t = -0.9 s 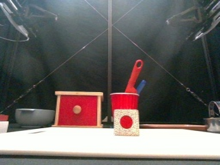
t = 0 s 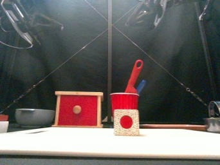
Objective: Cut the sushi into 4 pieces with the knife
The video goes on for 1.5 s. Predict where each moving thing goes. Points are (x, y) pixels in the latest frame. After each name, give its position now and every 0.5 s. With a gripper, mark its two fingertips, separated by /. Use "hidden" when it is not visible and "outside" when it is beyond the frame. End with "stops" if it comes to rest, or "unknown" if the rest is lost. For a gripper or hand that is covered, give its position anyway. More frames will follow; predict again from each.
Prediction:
right gripper: (126, 25)/(149, 30) (124, 46)/(133, 44) (127, 65)/(132, 61) (130, 76)/(134, 72)

